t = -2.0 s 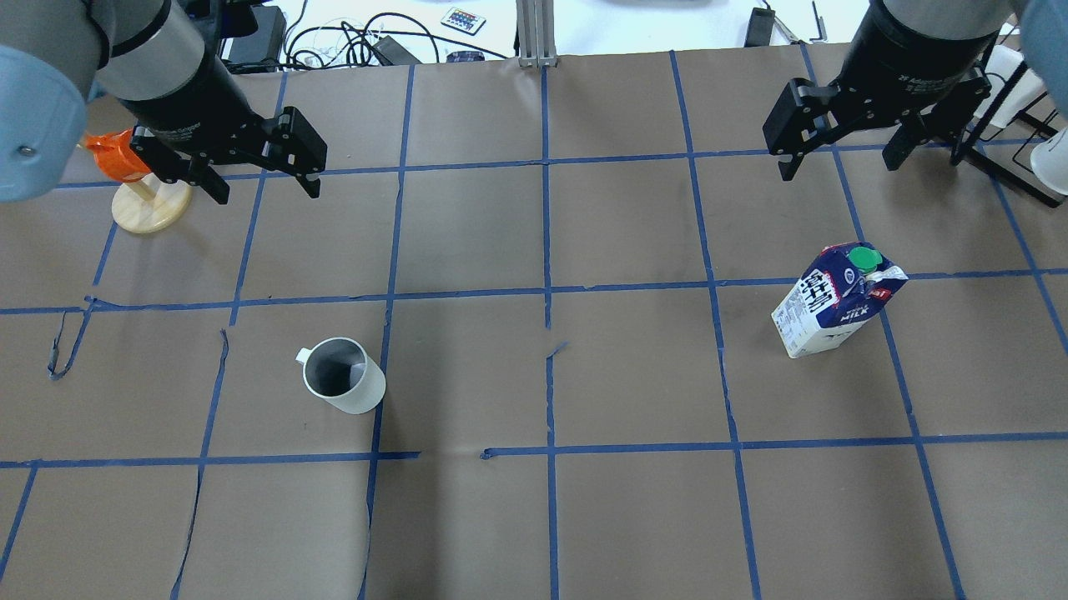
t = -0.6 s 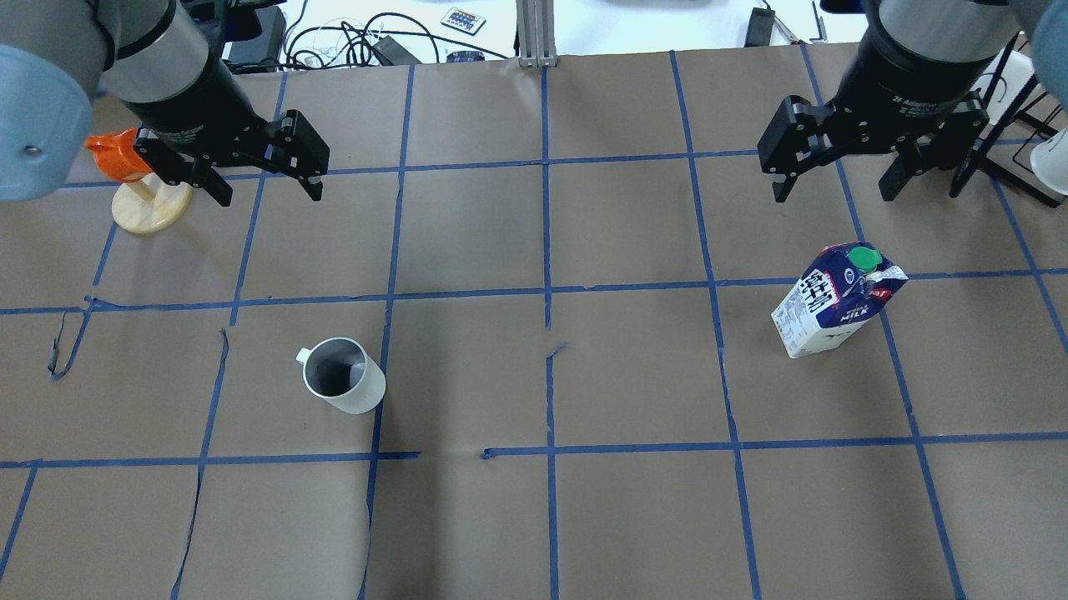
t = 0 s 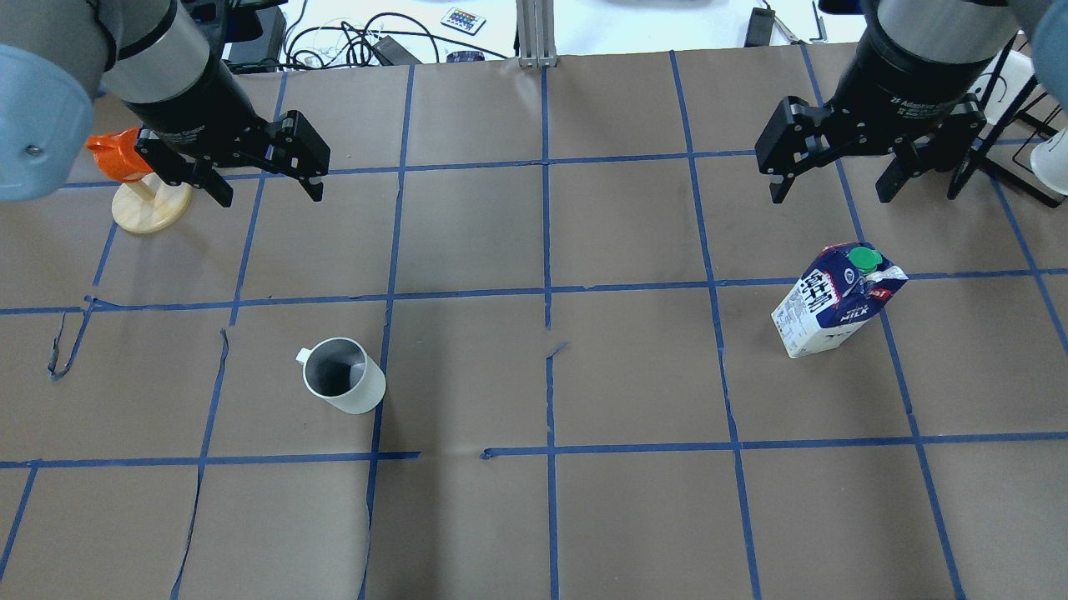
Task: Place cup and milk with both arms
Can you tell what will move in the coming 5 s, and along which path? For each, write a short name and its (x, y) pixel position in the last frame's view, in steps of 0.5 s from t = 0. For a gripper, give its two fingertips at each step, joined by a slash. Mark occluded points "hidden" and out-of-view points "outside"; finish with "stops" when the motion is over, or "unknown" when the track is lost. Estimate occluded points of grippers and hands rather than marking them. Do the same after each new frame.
white mug: (342, 375) (342, 375) (342, 375) (342, 375) (342, 375) (342, 375) (342, 375) (342, 372) (340, 352) (391, 296) (468, 252)
robot's left gripper: (233, 200)/(316, 194) (233, 198)/(316, 192) (231, 198)/(314, 192) (233, 200)/(316, 194) (271, 275)/(347, 272) (331, 344)/(398, 346) (347, 371)/(408, 376) (357, 385)/(381, 388) (365, 356)/(368, 357) (411, 300)/(415, 300) (507, 245)/(511, 246)
robot's right gripper: (777, 197)/(875, 197) (778, 206)/(875, 205) (794, 211)/(888, 207) (853, 215)/(938, 196) (844, 238)/(917, 217) (832, 261)/(903, 241) (830, 267)/(899, 248) (827, 269)/(888, 252) (828, 275)/(885, 259) (830, 281)/(884, 268) (843, 279)/(875, 271)

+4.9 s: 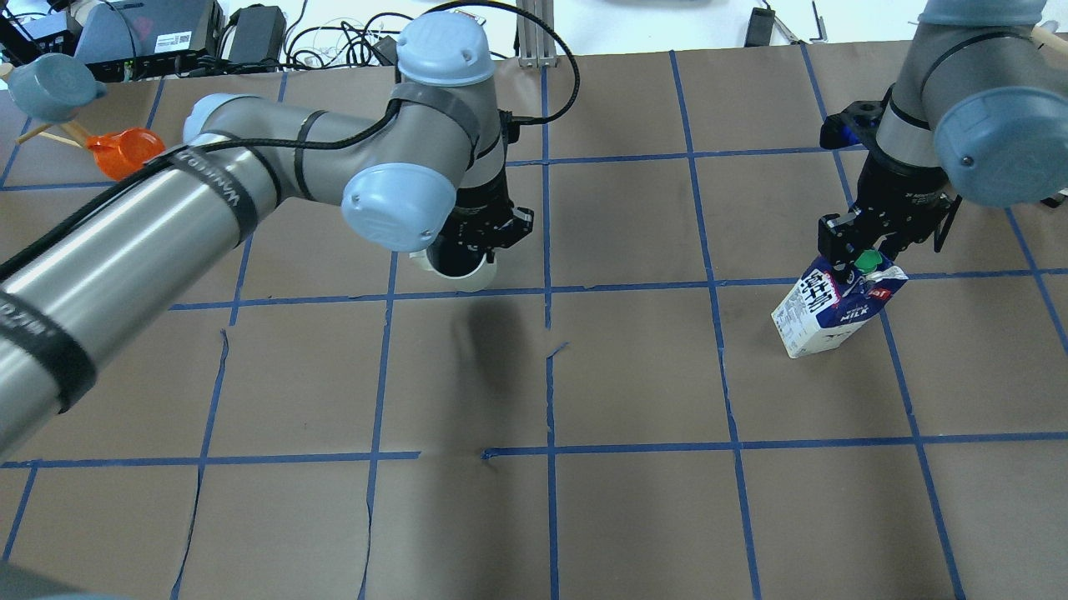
white mug: (456, 255) (497, 243) (539, 232) (545, 230) stops
blue and white milk carton: (836, 300) (845, 282) (854, 263) (829, 248) (803, 233) (743, 205) (679, 193) (646, 201) (626, 208) (620, 200) (614, 198)
robot's left gripper: (480, 258)/(484, 258) (549, 229)/(553, 229) (565, 229)/(569, 229) (547, 210)/(577, 209) (452, 164)/(517, 163) (335, 169)/(413, 167) (287, 222)/(368, 217) (264, 214)/(345, 208) (253, 208)/(333, 210) (244, 203)/(325, 205) (244, 203)/(325, 205)
robot's right gripper: (837, 280)/(879, 269) (848, 275)/(876, 268) (861, 238)/(891, 232) (858, 225)/(890, 223) (818, 208)/(849, 208) (743, 175)/(773, 173) (680, 163)/(707, 161) (638, 172)/(665, 171) (621, 179)/(648, 179) (616, 170)/(643, 170) (609, 171)/(635, 171)

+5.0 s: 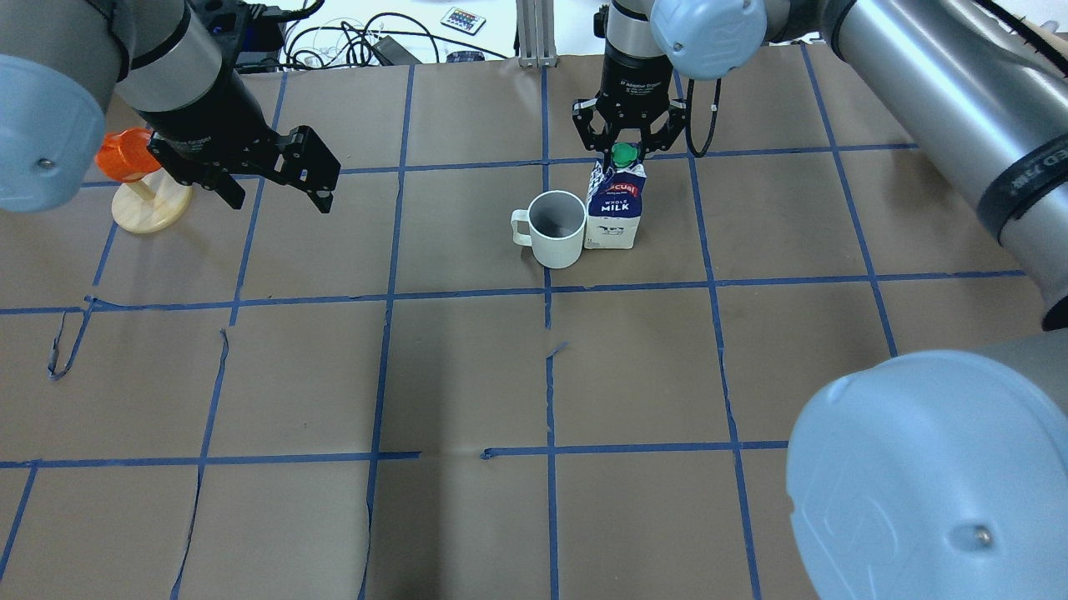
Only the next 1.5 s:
robot's right gripper: (609, 171)/(635, 171) (604, 173)/(634, 173) (594, 159)/(652, 160) (637, 131)/(713, 125)

